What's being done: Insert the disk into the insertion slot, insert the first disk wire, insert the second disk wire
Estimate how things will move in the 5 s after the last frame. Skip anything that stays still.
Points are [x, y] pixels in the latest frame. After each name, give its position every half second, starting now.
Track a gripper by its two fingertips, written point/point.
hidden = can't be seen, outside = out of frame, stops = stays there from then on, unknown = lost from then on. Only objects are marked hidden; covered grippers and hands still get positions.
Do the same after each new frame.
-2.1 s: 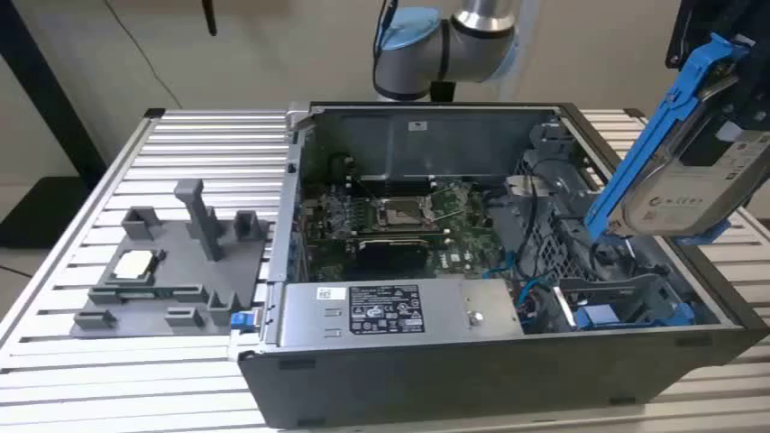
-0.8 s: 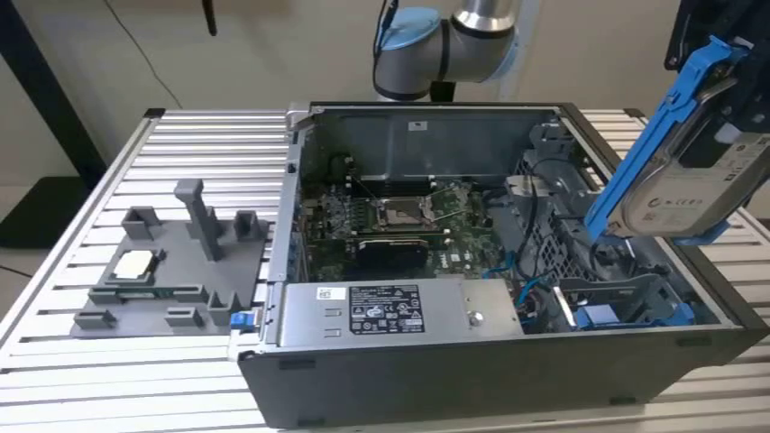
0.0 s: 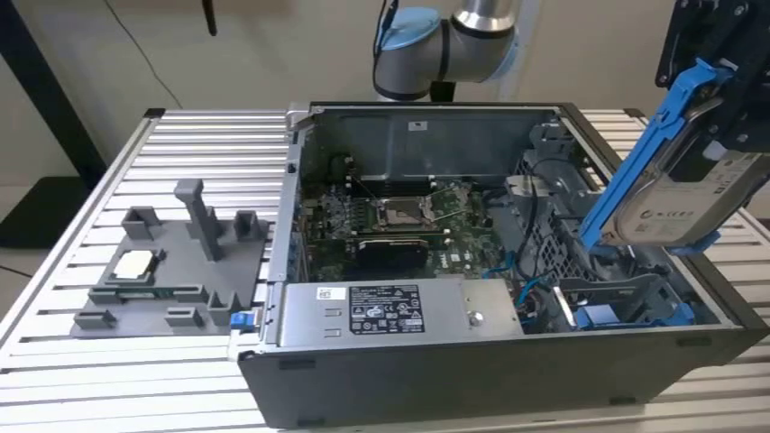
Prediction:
hard disk in blue caddy: [691, 172] [686, 179] [683, 184] [683, 189] [683, 192] [683, 194] [683, 194] [682, 195] [678, 201] [672, 210] [665, 218]
gripper: [663, 157]/[681, 176] [657, 166]/[675, 185] [655, 170]/[673, 189] [655, 173]/[673, 192] [656, 178]/[674, 198] [657, 179]/[675, 199] [657, 179]/[675, 199] [657, 180]/[674, 199] [654, 185]/[671, 204] [649, 192]/[665, 211] [644, 199]/[659, 219]

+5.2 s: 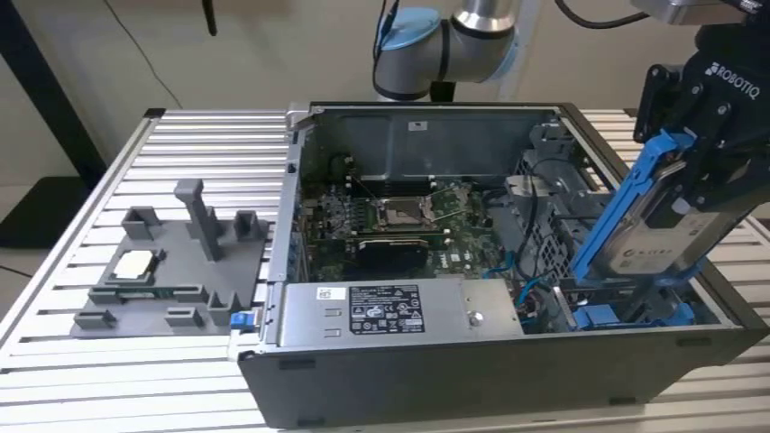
hard disk in blue caddy: [663, 221] [658, 229] [654, 236] [650, 241] [647, 245] [644, 250] [641, 254] [638, 259] [633, 268] [624, 283] [611, 304]
gripper: [642, 203]/[657, 222] [638, 210]/[653, 230] [636, 217]/[651, 237] [634, 222]/[648, 242] [631, 226]/[644, 245] [629, 228]/[642, 248] [625, 234]/[638, 254] [620, 241]/[633, 261] [616, 246]/[629, 266] stops

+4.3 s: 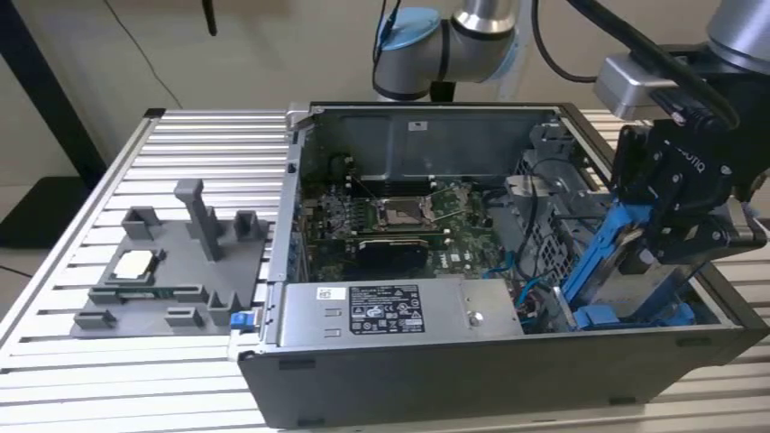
hard disk in blue caddy: [629, 274] [616, 295] [609, 308] stops
gripper: [616, 246]/[629, 266] [615, 242]/[631, 269] [618, 238]/[635, 264] [626, 224]/[644, 251] [624, 218]/[642, 245] [619, 220]/[636, 246] [615, 219]/[632, 245] [612, 216]/[628, 242] [610, 211]/[624, 237] stops

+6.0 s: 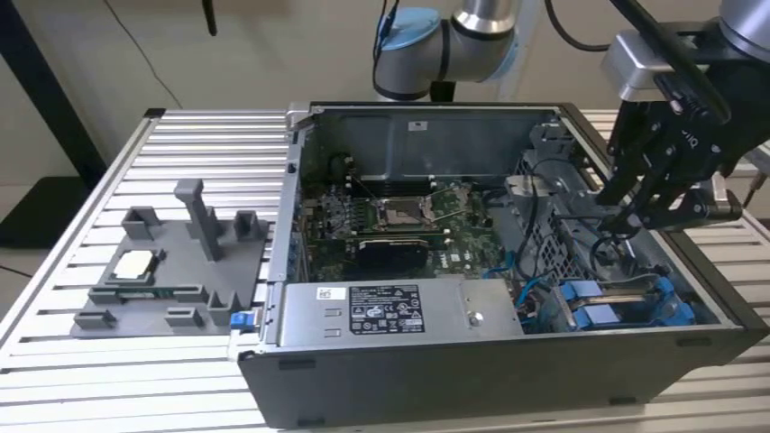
gripper: [606, 202]/[618, 229] [604, 203]/[614, 227] [604, 206]/[609, 219] [605, 208]/[608, 216] [606, 212]/[610, 220] [609, 221]/[613, 229] [608, 225]/[613, 233] [608, 226]/[612, 234] [607, 230]/[612, 238] [611, 234]/[615, 242] [618, 244]/[623, 251]

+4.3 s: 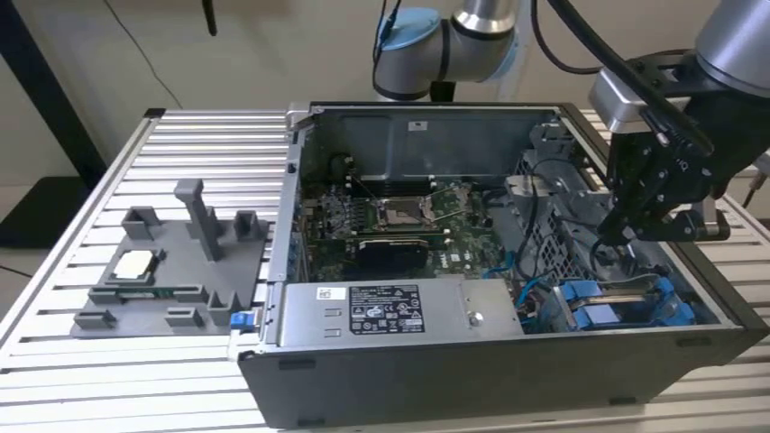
gripper: [609, 232]/[613, 240] [615, 238]/[619, 246] [622, 249]/[628, 257] [623, 250]/[628, 258] [622, 251]/[627, 258] [621, 252]/[626, 260] [621, 254]/[626, 262] [620, 258]/[625, 265] [619, 261]/[624, 269] [622, 264]/[627, 271] [626, 266]/[631, 273]

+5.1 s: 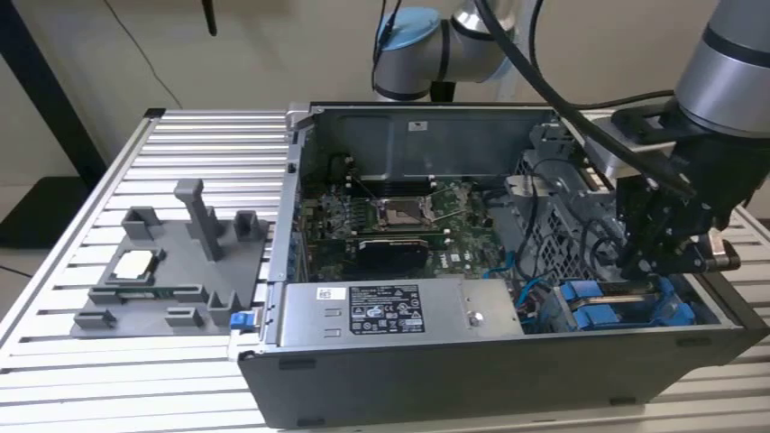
gripper: [627, 266]/[632, 273] [629, 268]/[634, 275] [629, 269]/[634, 277] [631, 270]/[636, 278] [631, 272]/[636, 279] [632, 273]/[636, 281] [636, 269]/[641, 277] [642, 272]/[648, 280] [638, 274]/[643, 281] stops

